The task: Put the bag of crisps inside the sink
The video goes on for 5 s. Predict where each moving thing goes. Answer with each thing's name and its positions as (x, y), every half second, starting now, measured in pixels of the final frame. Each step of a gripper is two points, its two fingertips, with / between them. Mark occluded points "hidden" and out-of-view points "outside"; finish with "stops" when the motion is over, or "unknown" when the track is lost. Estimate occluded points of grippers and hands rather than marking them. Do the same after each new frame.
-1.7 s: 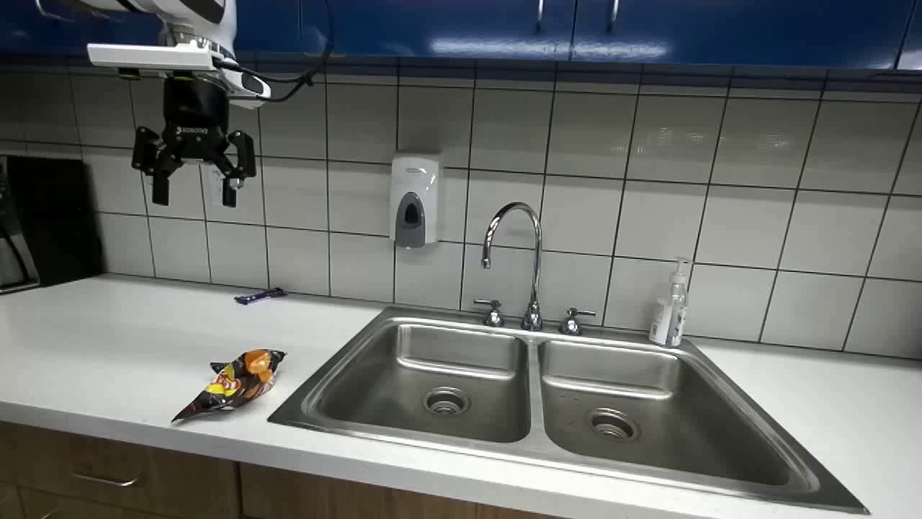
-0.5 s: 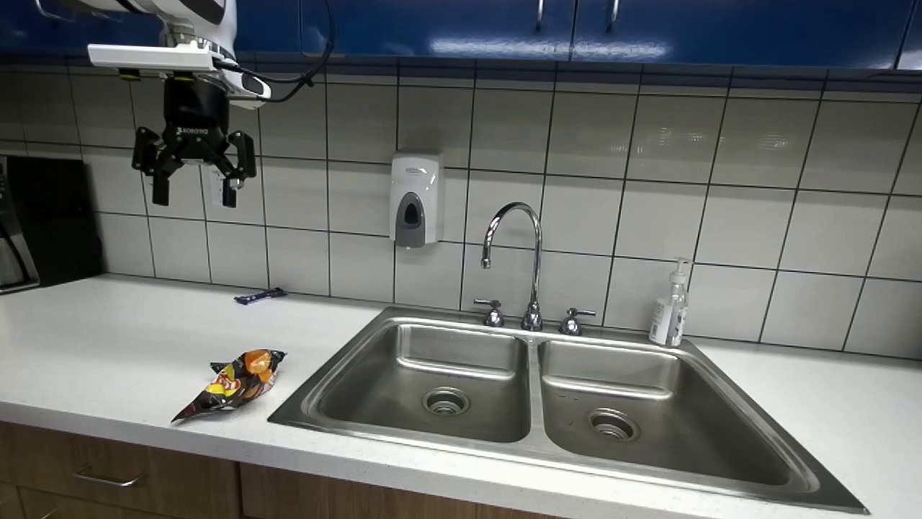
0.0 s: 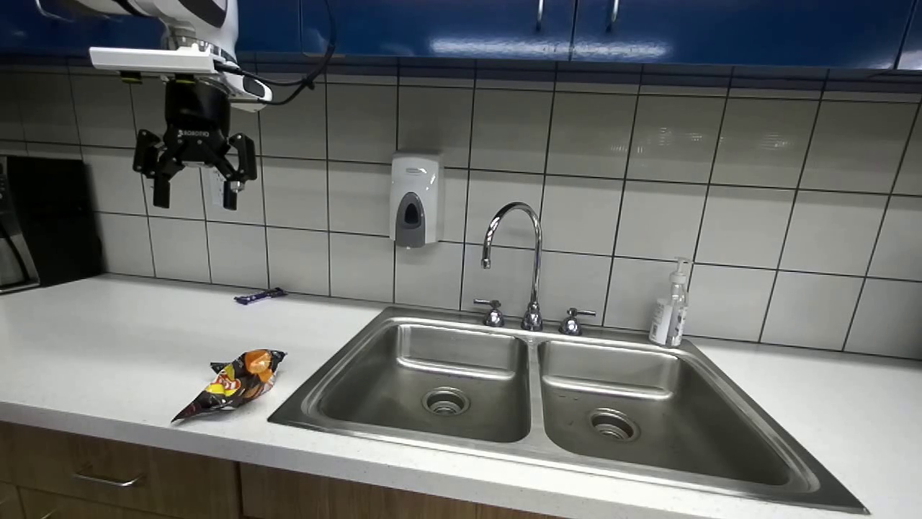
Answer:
black and orange crisp bag: (233, 383) (233, 383) (233, 383) (233, 383) (233, 383) (233, 383) (233, 383) (233, 383) (232, 383) (237, 380) (259, 370)
gripper: (230, 209)/(166, 208) (232, 246)/(168, 244) (238, 279)/(175, 279) (242, 306)/(181, 307) (252, 325)/(193, 326) (259, 347)/(203, 349) (261, 364)/(205, 366) (258, 365)/(202, 368) (249, 370)/(209, 372) (233, 374)/(228, 375) (236, 371)/(236, 371)

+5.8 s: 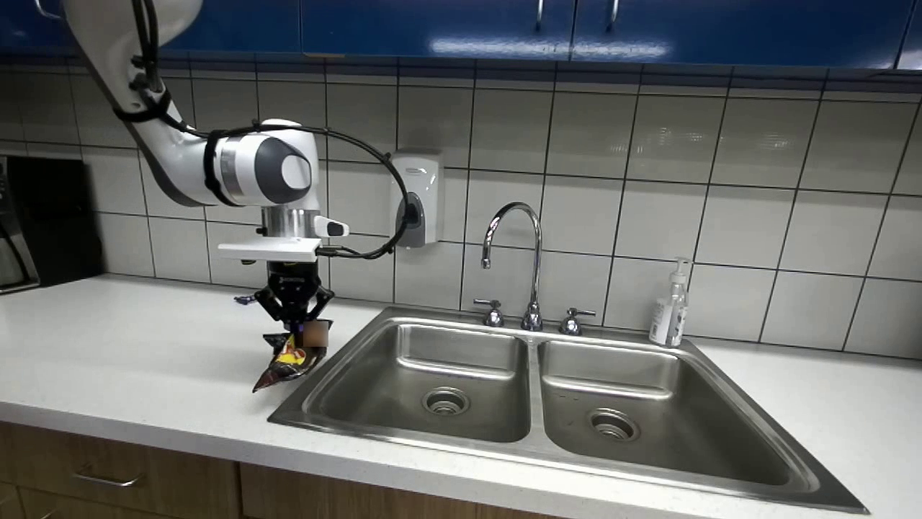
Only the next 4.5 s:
black and orange crisp bag: (295, 353) (339, 369) (382, 385) (395, 400) (409, 416) (413, 422) stops
gripper: (298, 344)/(298, 344) (349, 349)/(349, 349) (383, 374)/(383, 374) (401, 394)/(401, 394) (411, 410)/(411, 410) (416, 417)/(411, 416) (428, 382)/(397, 382) (422, 342)/(378, 343) (386, 341)/(339, 340) (323, 337)/(273, 337)

